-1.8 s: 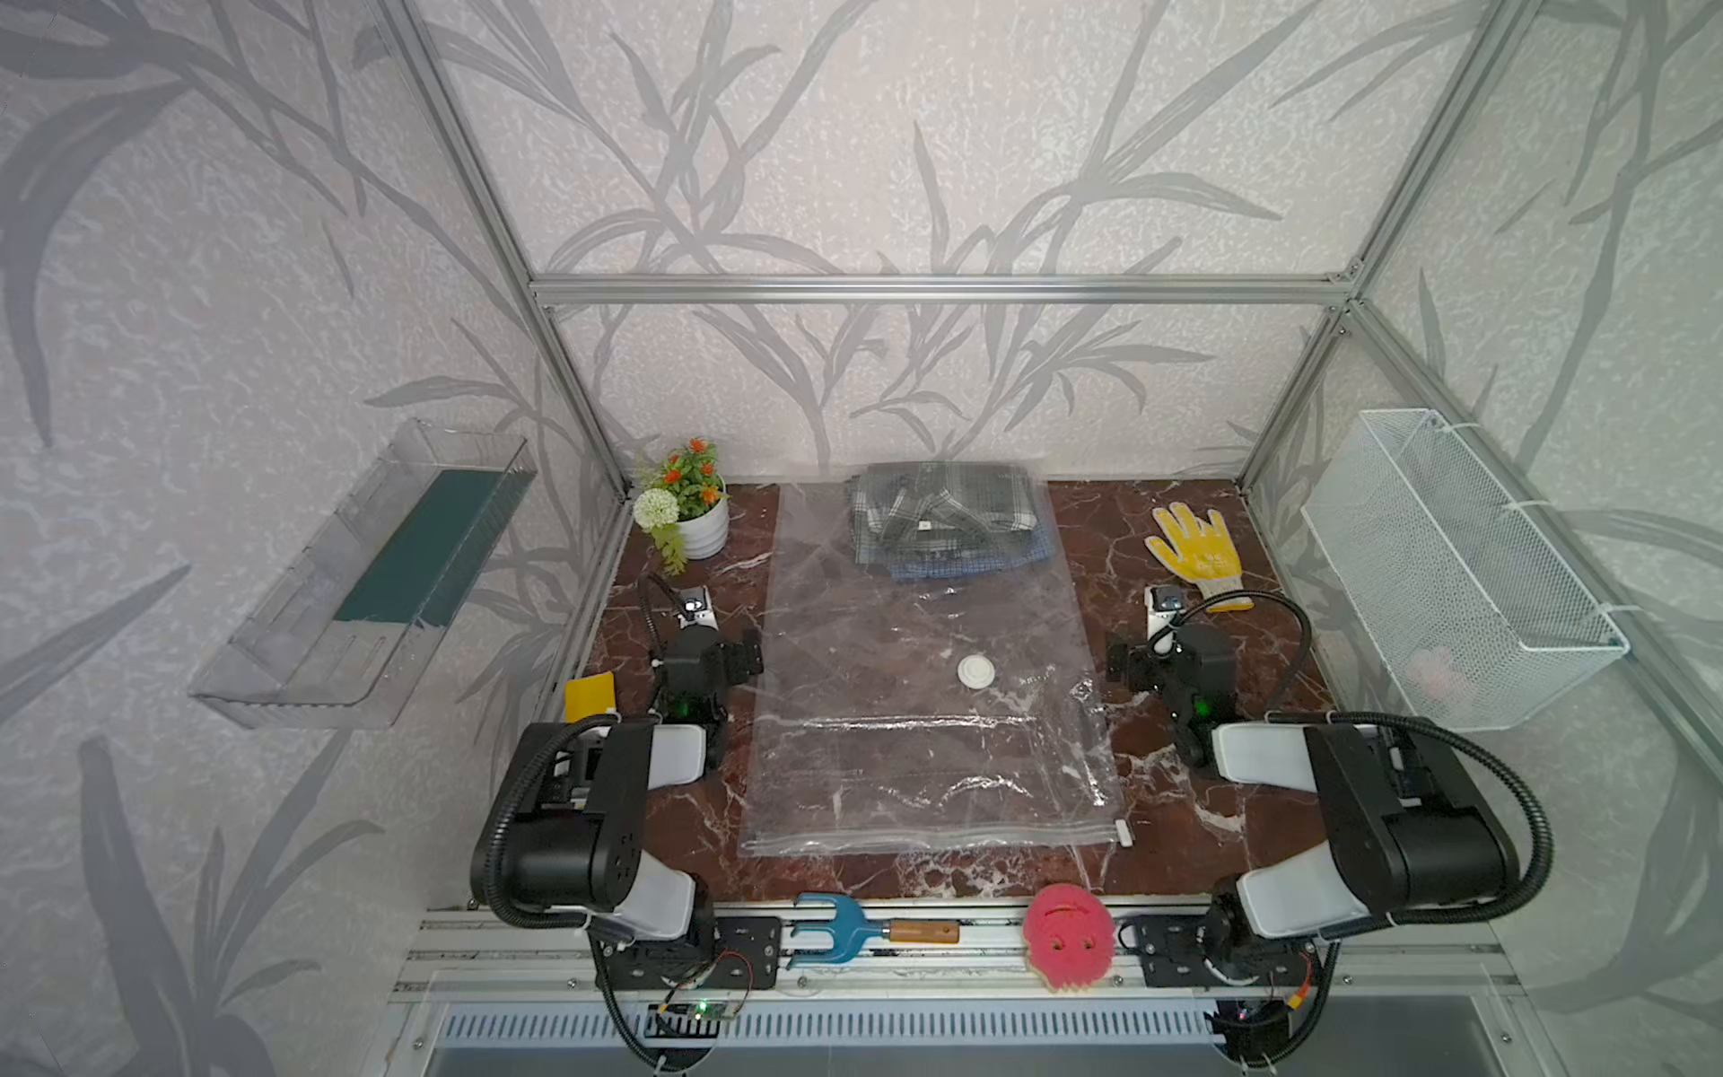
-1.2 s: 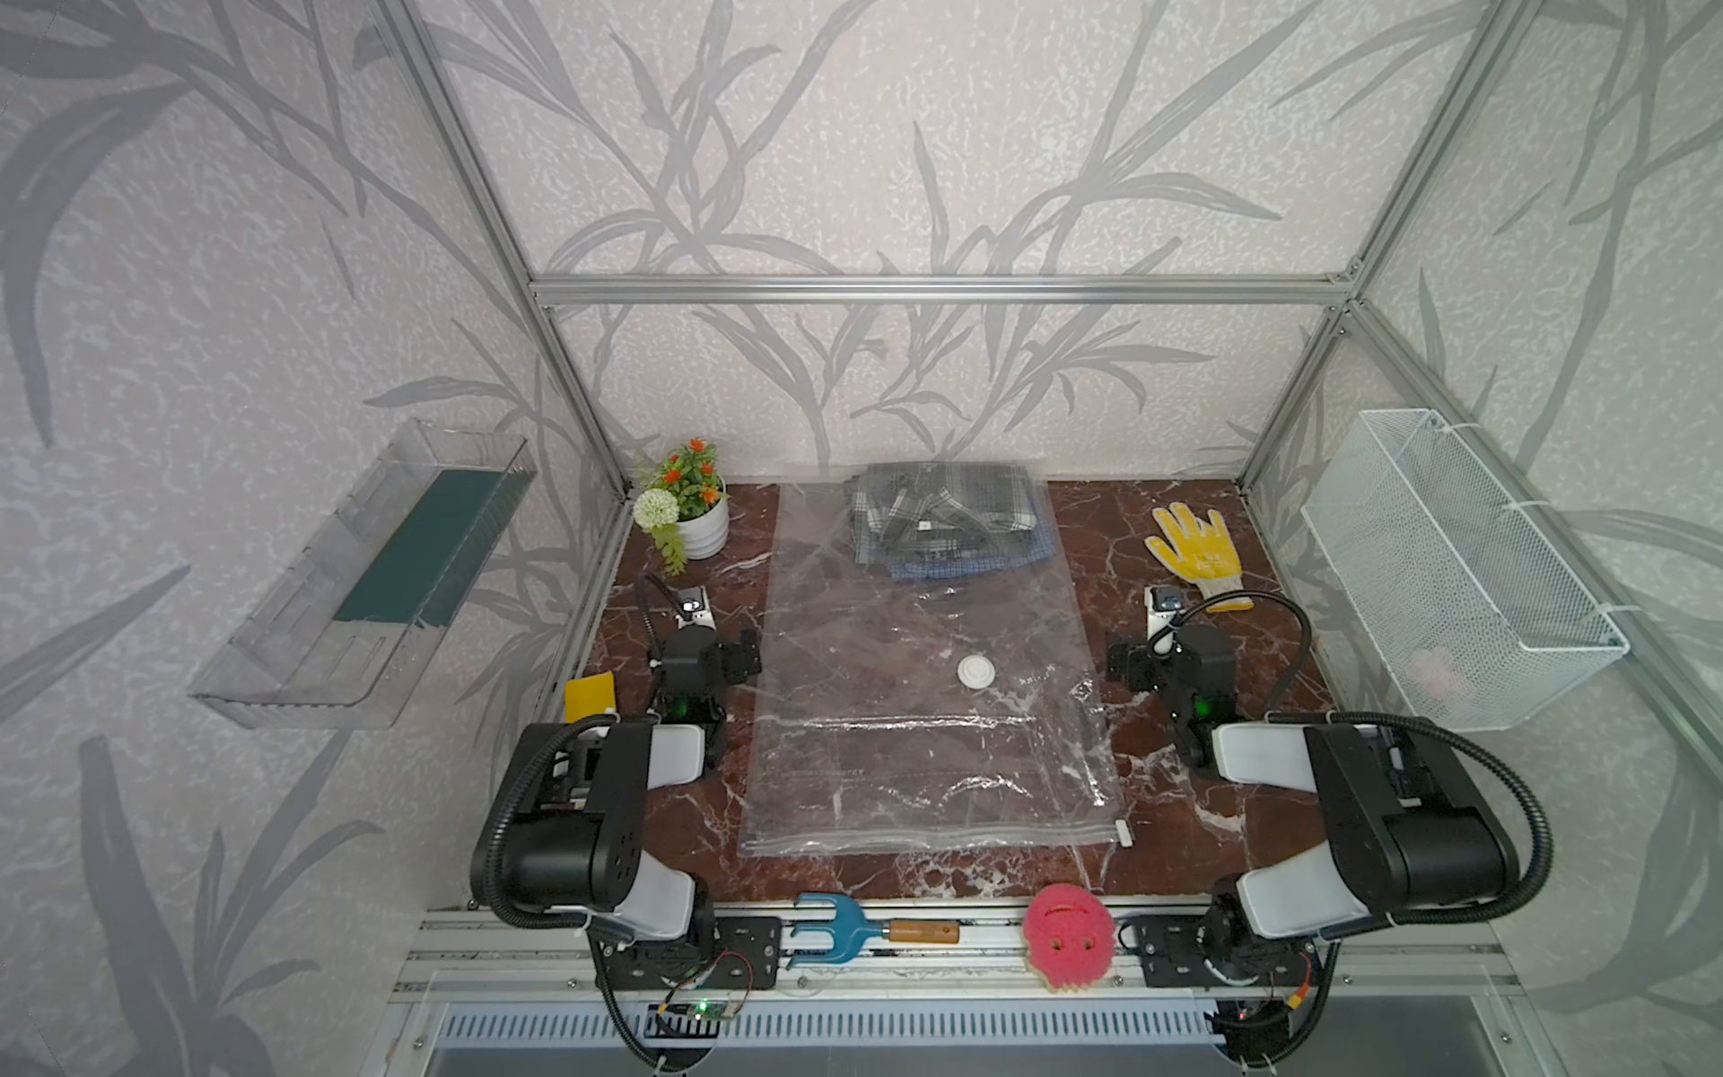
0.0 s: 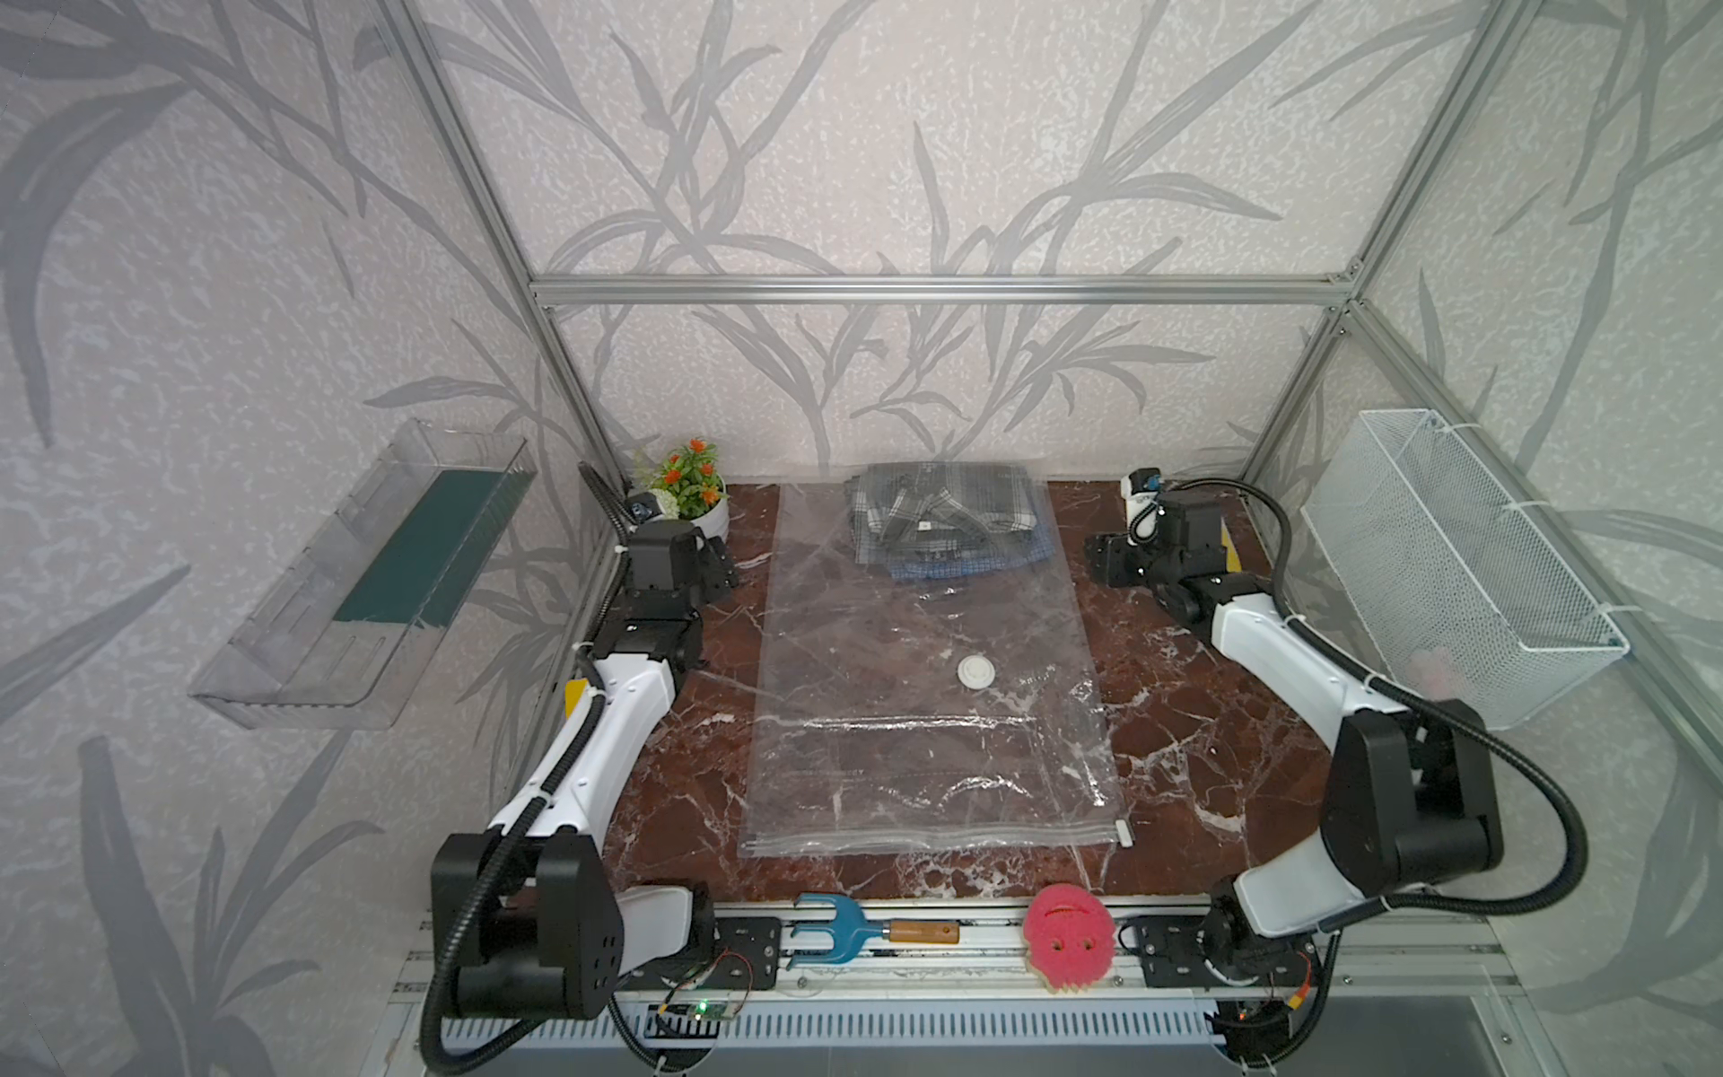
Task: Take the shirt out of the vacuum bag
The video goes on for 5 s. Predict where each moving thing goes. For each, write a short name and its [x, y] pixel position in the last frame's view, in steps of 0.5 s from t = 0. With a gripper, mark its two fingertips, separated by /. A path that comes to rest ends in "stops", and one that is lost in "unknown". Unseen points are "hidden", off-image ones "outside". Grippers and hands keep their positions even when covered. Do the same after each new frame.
clear plastic vacuum bag: [923, 668] [923, 668] [920, 665] [916, 652] [910, 624] [908, 648] [907, 668] [907, 668] [907, 668] [912, 663] [925, 640]
folded grey and blue plaid shirt: [948, 520] [948, 520] [948, 520] [938, 517] [910, 510] stops
robot's left gripper: [660, 570]/[714, 549] [726, 656]/[775, 633] [753, 635]/[783, 621] [780, 613]/[780, 613] [782, 621]/[782, 621] [781, 589]/[809, 579] [836, 604]/[872, 614] [887, 771]/[901, 814] [891, 812]/[896, 859] [891, 806]/[891, 807] [941, 681]/[941, 681]
robot's right gripper: [1083, 545]/[1129, 541] [1040, 620]/[1078, 623] [1031, 625]/[1044, 629] [1012, 595]/[1017, 596] [948, 539]/[954, 540] [968, 535]/[982, 537] [1043, 518]/[1074, 518] [1086, 610]/[1127, 612] [1078, 620]/[1120, 623] [1085, 626]/[1124, 630] [1111, 638]/[1148, 637]

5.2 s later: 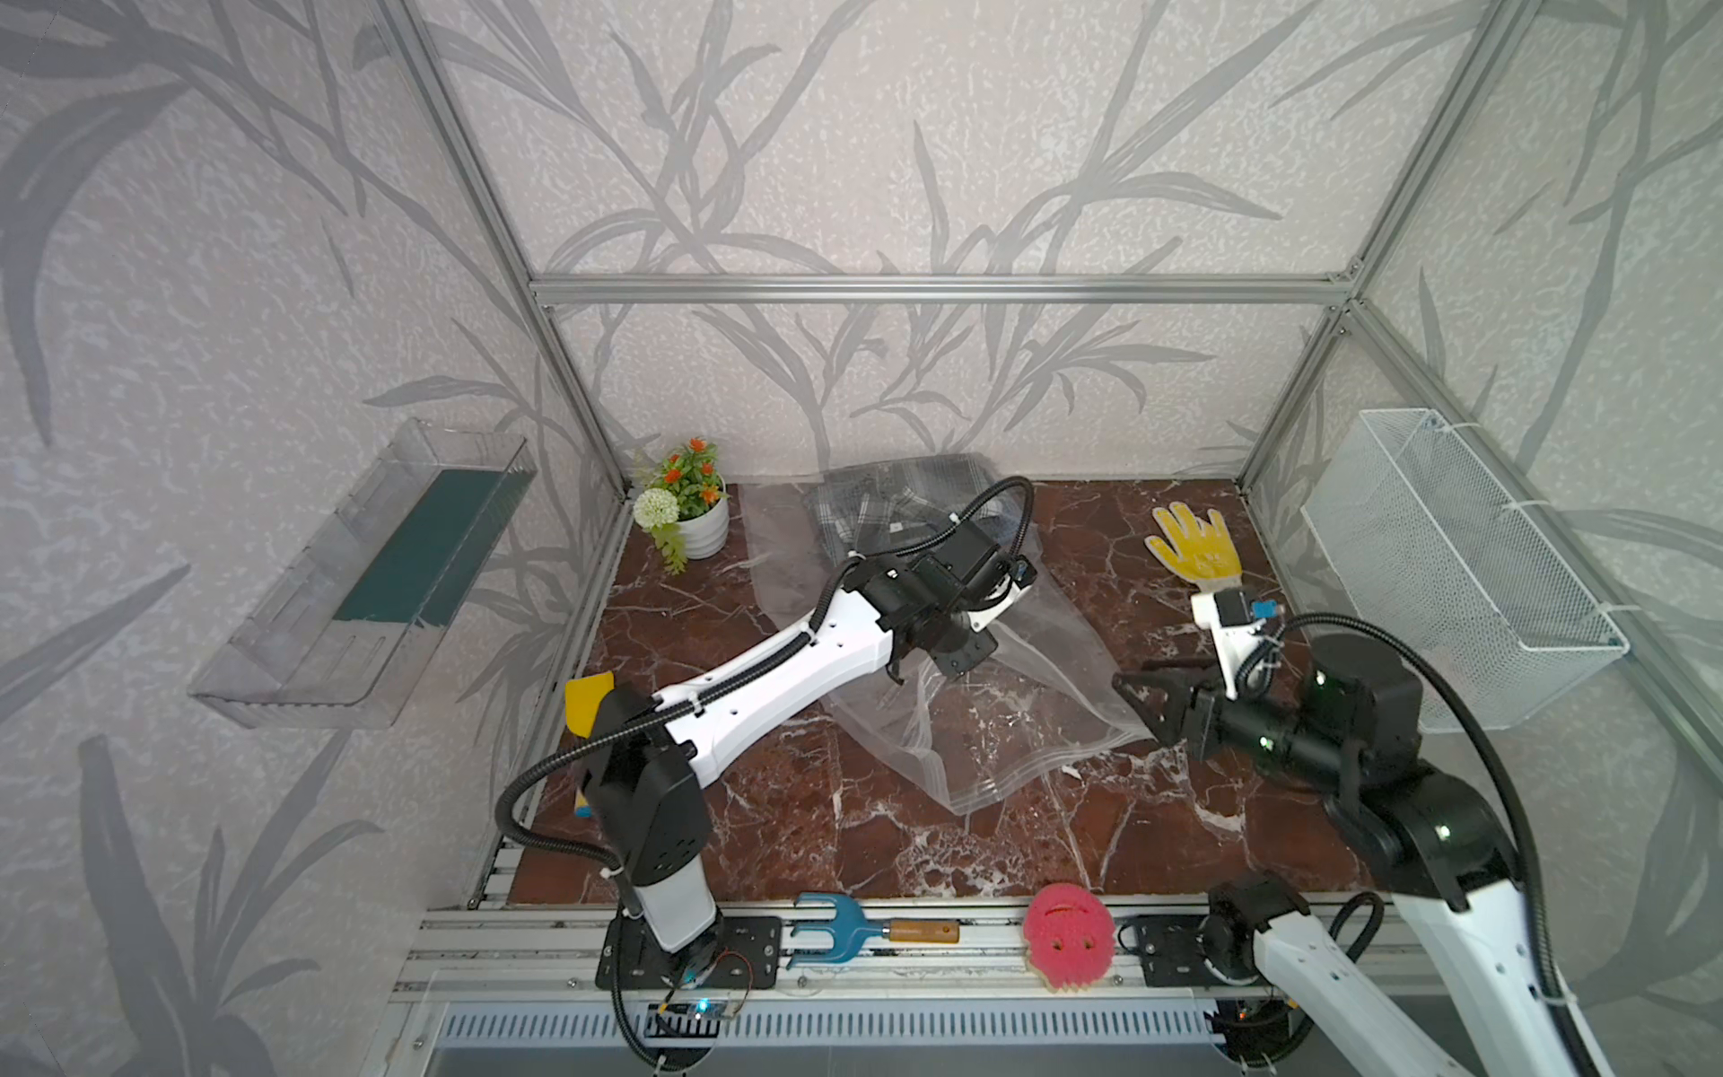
clear plastic vacuum bag: [931, 627] [945, 609] [951, 608] [970, 606] [980, 603] [983, 599] [984, 595] [990, 595] [996, 598] stops
robot's left gripper: [963, 637]/[963, 637] [993, 589]/[993, 589] [1000, 594]/[1000, 594] [1023, 575]/[1023, 575] [1061, 574]/[1061, 574] [1076, 592]/[1076, 592] [1062, 565]/[1062, 565] [1065, 532]/[1065, 532] [1060, 560]/[1060, 560] [1058, 541]/[1058, 541] [1060, 516]/[1060, 516]
robot's right gripper: [1112, 678]/[1139, 666] [1013, 725]/[1042, 722] [990, 657]/[1018, 668] [1061, 652]/[1090, 671] [1059, 668]/[1091, 686] [1008, 610]/[1034, 630] [1008, 623]/[1037, 640] [987, 668]/[1020, 671] [997, 588]/[1030, 594] [985, 618]/[1016, 623] [1027, 661]/[1063, 663]

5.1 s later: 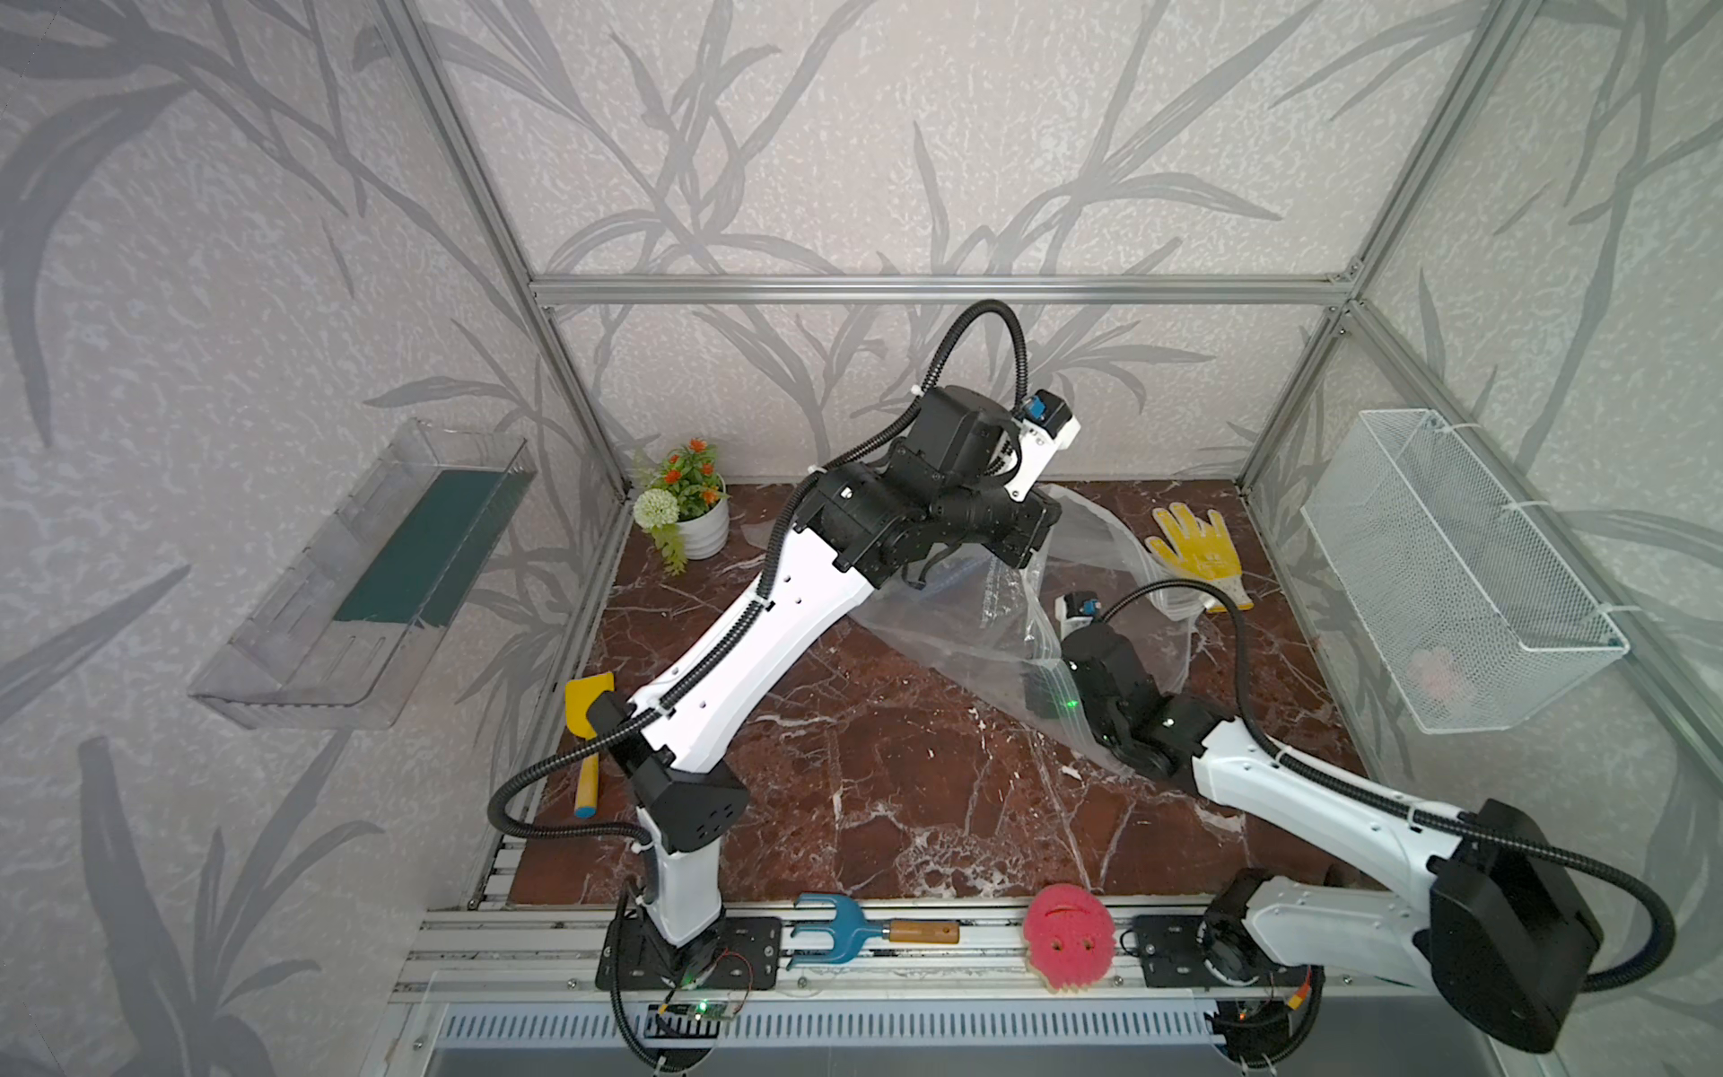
clear plastic vacuum bag: [1007, 595] [1007, 595] [1012, 587] [1012, 603] [1012, 606] [1002, 598] [1012, 603] [1038, 614] [1047, 625] [1048, 625] [1061, 630]
folded grey and blue plaid shirt: [945, 530] [945, 530] [945, 530] [945, 533] [940, 533] [931, 533] [940, 544] [967, 576] [980, 595] [981, 596] [995, 608]
robot's left gripper: [1060, 517]/[1060, 517] [1063, 517]/[1063, 517] [1074, 528]/[1074, 528] [1098, 555]/[1098, 555] [1056, 528]/[1099, 563] [786, 480]/[827, 475] [777, 482]/[804, 472] [824, 567]/[845, 560] [817, 586]/[837, 579] stops
robot's right gripper: [1022, 664]/[1059, 663] [975, 648]/[1010, 636] [957, 597]/[994, 596] [955, 576]/[988, 599] [949, 543]/[972, 574] [950, 547]/[959, 558] [968, 573]/[972, 576] [987, 598]/[992, 601] [1001, 617]/[1006, 619] [1002, 618]/[1007, 620] [1024, 628]/[1029, 630]

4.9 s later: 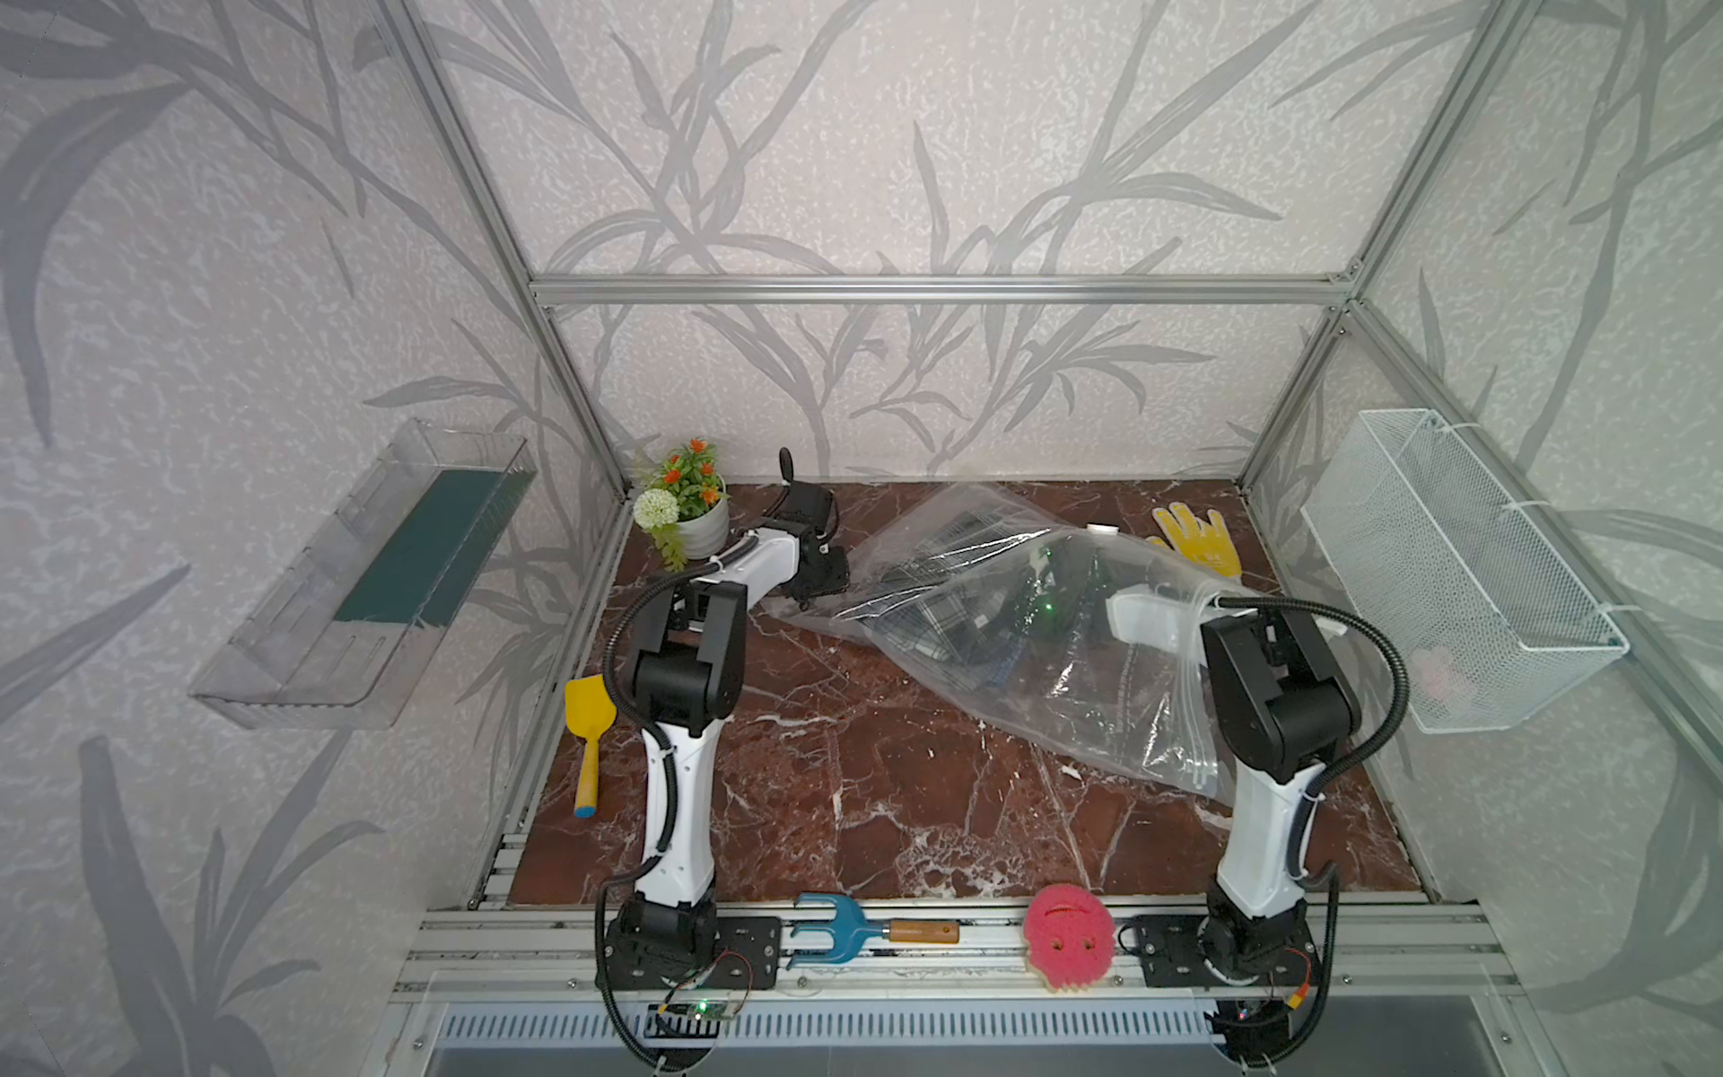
clear plastic vacuum bag: [1053, 625] [1115, 665] [1066, 633] [985, 592] [985, 587] [985, 595] [992, 606] [1006, 628] [1010, 639] [1003, 643] [988, 647]
folded grey and blue plaid shirt: [985, 600] [1055, 654] [1002, 619] [929, 574] [931, 579] [923, 590] [923, 600] [959, 637] [1023, 672] [1097, 696] [1110, 700]
robot's left gripper: [820, 589]/[840, 585] [822, 589]/[842, 585] [797, 535]/[827, 525] [813, 561]/[839, 551] [811, 552]/[835, 543] [809, 579]/[833, 570] stops
robot's right gripper: [1011, 622]/[1016, 624] [1093, 672]/[1098, 674] [1040, 631]/[1045, 633] [954, 579]/[958, 579] [964, 590]/[969, 590] [959, 601]/[964, 601] [968, 614]/[973, 614] [1001, 649]/[1006, 649] [1066, 691]/[1072, 692] [1166, 736]/[1173, 739] [1188, 758]/[1194, 762]

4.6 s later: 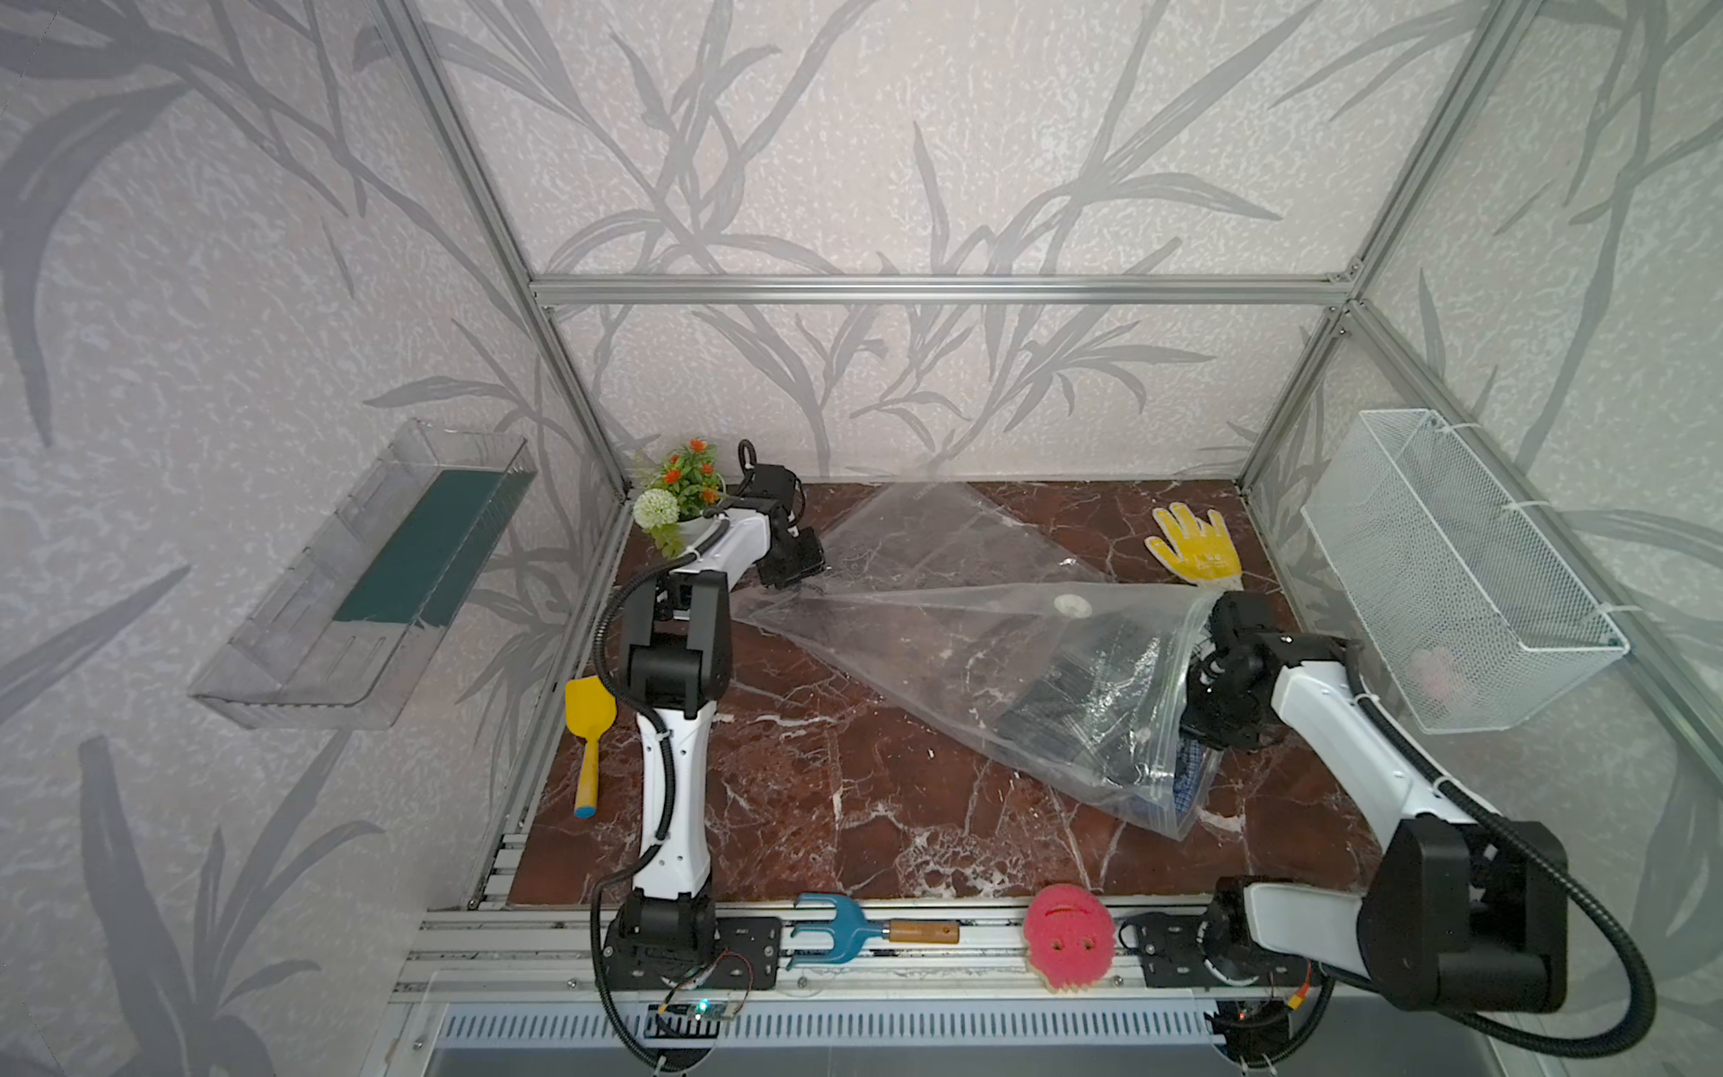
clear plastic vacuum bag: [1002, 644] [984, 648] [967, 653] [965, 654] [966, 656] [966, 649] [965, 635] [964, 622] [912, 609] [854, 602] [841, 605]
folded grey and blue plaid shirt: [1112, 700] [1109, 700] [1107, 700] [1107, 700] [1107, 700] [1096, 693] [1077, 682] [1059, 670] [995, 635] [961, 621] [969, 622]
robot's left gripper: [800, 580]/[818, 572] [799, 583]/[827, 571] [790, 565]/[827, 554] [801, 597]/[843, 595] [708, 649]/[750, 624] [719, 688]/[755, 656] [739, 639]/[752, 627] [792, 500]/[792, 500] [783, 473]/[785, 473] [774, 461]/[816, 461] [900, 558]/[942, 576]
robot's right gripper: [1180, 732]/[1187, 735] [1184, 749]/[1190, 754] [1155, 715]/[1194, 742] [1228, 664]/[1277, 702] [1188, 653]/[1232, 692] [1169, 675]/[1210, 707] [1161, 680]/[1197, 707] [1121, 651]/[1155, 674] [1056, 623]/[1088, 642] [1006, 590]/[1047, 614] [1077, 580]/[1126, 599]

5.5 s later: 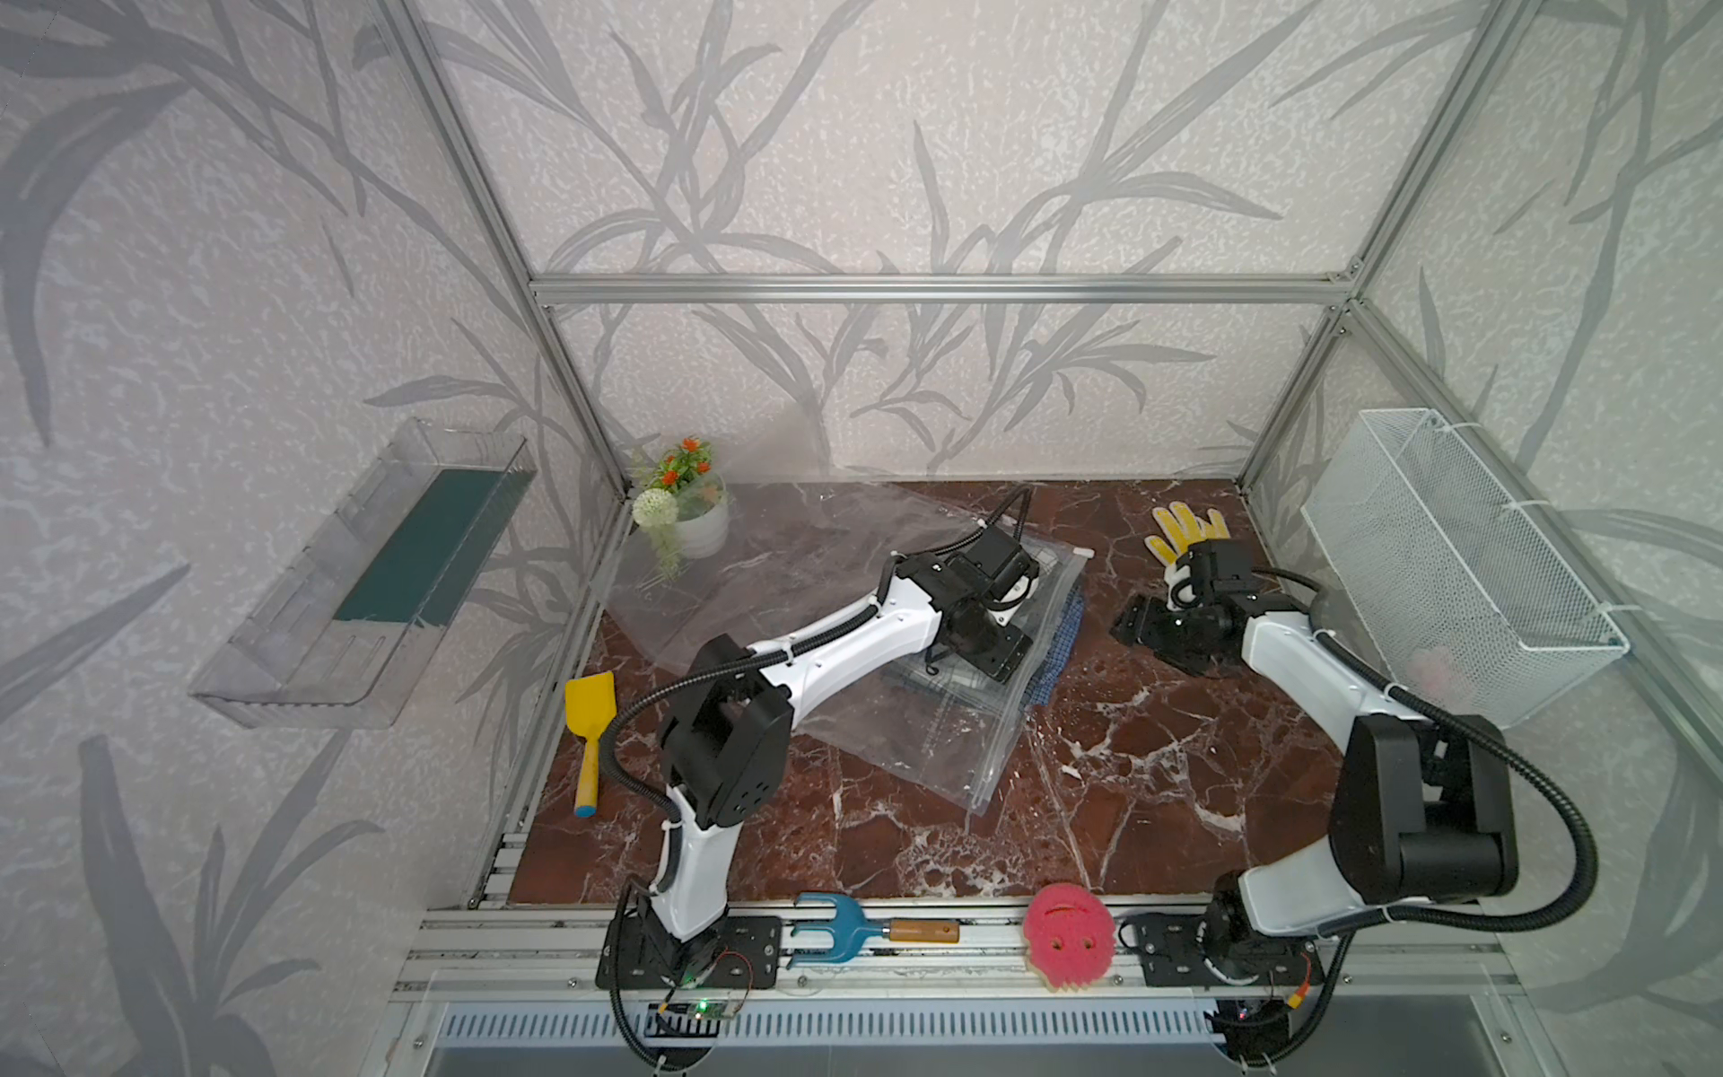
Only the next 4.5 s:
robot's left gripper: [980, 643]/[1018, 669] [985, 658]/[1028, 690] [990, 650]/[997, 656] [982, 612]/[982, 612] stops
robot's right gripper: [1110, 630]/[1154, 651] [1094, 622]/[1138, 644] [1078, 622]/[1110, 638] [1035, 629]/[1060, 641] [1043, 615]/[1069, 624] [1033, 618]/[1057, 627] [1025, 620]/[1047, 629] [1024, 618]/[1043, 624] stops

